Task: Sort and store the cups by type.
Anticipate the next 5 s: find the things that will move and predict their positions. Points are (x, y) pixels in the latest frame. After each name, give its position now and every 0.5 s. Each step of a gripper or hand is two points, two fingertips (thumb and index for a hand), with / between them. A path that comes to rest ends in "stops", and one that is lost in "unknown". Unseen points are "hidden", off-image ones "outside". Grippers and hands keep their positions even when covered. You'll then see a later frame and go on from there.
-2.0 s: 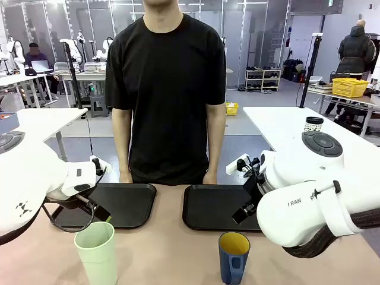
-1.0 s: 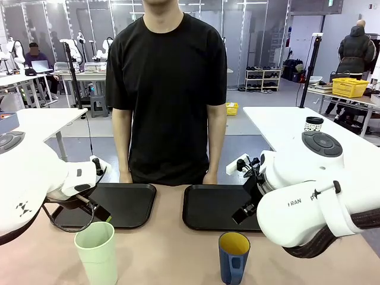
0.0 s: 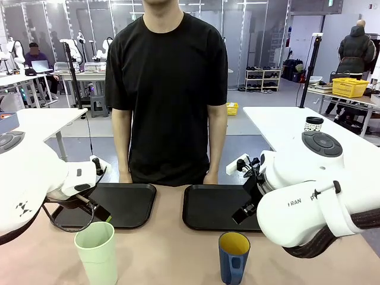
hand on the left: (132, 189)/(127, 197) (131, 189)/(127, 197) (131, 189)/(126, 197) (131, 189)/(126, 197) (131, 189)/(126, 197) (131, 189)/(126, 197) (131, 189)/(126, 197) (131, 189)/(125, 197) (131, 171)/(119, 187) (131, 153)/(112, 176) (131, 157)/(112, 181)
hand on the right: (204, 189)/(208, 198) (204, 189)/(208, 198) (204, 189)/(208, 198) (203, 189)/(207, 198) (203, 189)/(207, 198) (202, 189)/(207, 198) (202, 189)/(206, 198) (201, 189)/(205, 197) (201, 185)/(206, 191) (201, 182)/(207, 186) (204, 184)/(210, 189)
robot's left gripper: (106, 221)/(88, 208) (106, 187)/(85, 175) (106, 174)/(85, 162) (106, 174)/(85, 162) (98, 177)/(78, 167) (65, 183)/(44, 178) (67, 187)/(44, 188) stops
robot's right gripper: (257, 204)/(237, 220) (266, 171)/(242, 186) (271, 154)/(243, 170) (270, 155)/(242, 171) (274, 157)/(249, 172) (299, 172)/(277, 182) (293, 178)/(270, 183) stops

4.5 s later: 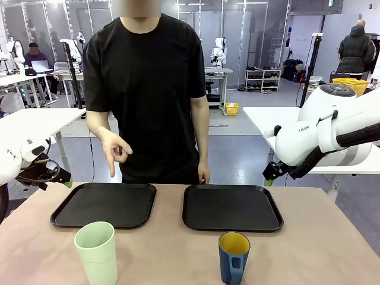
hand on the left: (131, 153)/(112, 176) (131, 157)/(112, 181) (132, 162)/(111, 185) (132, 165)/(111, 188) stops
hand on the right: (201, 182)/(207, 186) (204, 184)/(210, 189) (208, 186)/(213, 192) (210, 187)/(215, 194) stops
robot's left gripper: (68, 187)/(45, 188) (68, 187)/(45, 188) (58, 197)/(37, 194) (25, 218)/(21, 197) (14, 223)/(23, 198) (15, 222)/(24, 198) (24, 235)/(37, 210) (13, 262)/(35, 234) (39, 246)/(53, 222) (42, 236)/(55, 215) (41, 235)/(55, 214)

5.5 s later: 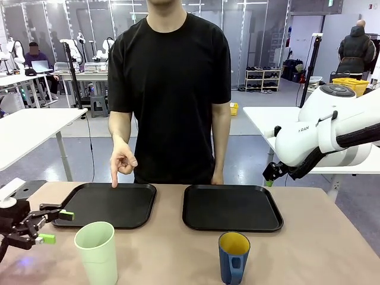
light green plastic cup: (97, 255) (97, 255) (97, 255) (97, 255) (97, 255) (97, 255) (97, 256) (96, 258) (96, 258) (102, 262) (101, 262)
hand on the left: (136, 165)/(114, 187) (137, 165)/(116, 188) (137, 165)/(115, 187) (137, 165)/(116, 187) (137, 165)/(117, 187) (139, 165)/(118, 187) (140, 166)/(119, 188) (140, 167)/(119, 189) (139, 167)/(118, 189) (138, 167)/(117, 189) (138, 161)/(121, 181)
robot's left gripper: (55, 241)/(72, 220) (57, 252)/(79, 230) (65, 252)/(87, 230) (71, 259)/(93, 237) (79, 267)/(103, 245) (78, 272)/(104, 249) (82, 282)/(108, 258) outside/(108, 259) outside/(112, 261) outside/(121, 265) outside/(121, 267)

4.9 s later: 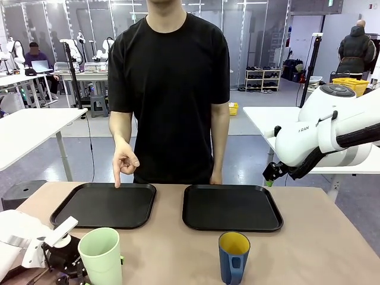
light green plastic cup: (102, 262) (100, 261) (97, 252) (84, 224) (77, 218) (77, 219) (77, 219) (77, 219) (77, 219) (77, 198) (79, 186)
hand on the left: (138, 165)/(117, 188) (139, 146)/(136, 155) (136, 180)/(131, 184) (134, 185)/(131, 192) (135, 185)/(132, 192) (135, 182)/(130, 189) (130, 168)/(121, 181) (126, 154)/(112, 173) (129, 151)/(117, 171) (133, 151)/(121, 171) (136, 151)/(124, 171)
hand on the right: (210, 187)/(215, 194) (210, 188)/(215, 195) (208, 189)/(213, 197) (207, 189)/(212, 197) (209, 189)/(214, 197) (209, 189)/(214, 197) (208, 185)/(213, 191) (207, 182)/(213, 186) (203, 183)/(209, 187) (205, 185)/(210, 191) (207, 186)/(212, 193)
robot's left gripper: outside/(121, 266) outside/(117, 271) (100, 281)/(117, 255) (90, 250)/(105, 227) (84, 243)/(98, 221) (84, 244)/(99, 222) (84, 244)/(99, 222) (84, 244)/(99, 222) (84, 244)/(99, 222) (83, 226)/(96, 205) (83, 192)/(94, 176)

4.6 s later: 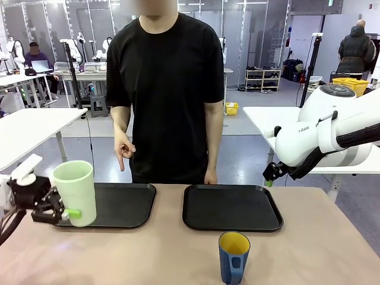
light green plastic cup: (77, 193) (79, 185) (82, 176) (84, 176) (87, 179) (89, 180) (89, 183) (89, 186) stops
hand on the left: (134, 151)/(122, 170) (137, 151)/(124, 171) (139, 151)/(127, 171) (140, 152)/(127, 172) (140, 152)/(127, 172) (140, 152)/(128, 172) (141, 153)/(128, 173) (141, 153)/(129, 173) (141, 153)/(131, 172) (139, 168)/(132, 181) (136, 184)/(131, 191)
robot's left gripper: (83, 217)/(95, 197) (84, 191)/(95, 176) (87, 194)/(97, 180) (85, 197)/(96, 183) (89, 197)/(98, 184) (92, 196)/(99, 184) (92, 201)/(99, 188) (91, 203)/(98, 190) (90, 204)/(97, 190) (86, 204)/(93, 190) (71, 207)/(79, 193)

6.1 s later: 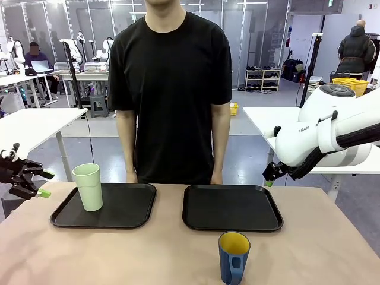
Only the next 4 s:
hand on the left: (137, 186)/(133, 194) (136, 186)/(132, 194) (135, 186)/(130, 194) (134, 186)/(129, 194) (132, 183)/(127, 191) (131, 183)/(125, 190) (129, 185)/(124, 192) (134, 186)/(129, 194) (134, 187)/(129, 195)
hand on the right: (211, 187)/(216, 195) (206, 167)/(211, 174) (201, 147)/(207, 154) (195, 128)/(202, 134) (196, 147)/(211, 164) (197, 159)/(216, 185) (196, 163)/(215, 189) (193, 169)/(211, 196) (192, 169)/(209, 197)
robot's right gripper: (293, 178)/(270, 183) (293, 178)/(270, 183) (293, 178)/(270, 183) (293, 178)/(270, 183) (293, 178)/(270, 183) (293, 178)/(270, 183) (299, 175)/(285, 192) (295, 171)/(296, 196) (293, 171)/(294, 196)

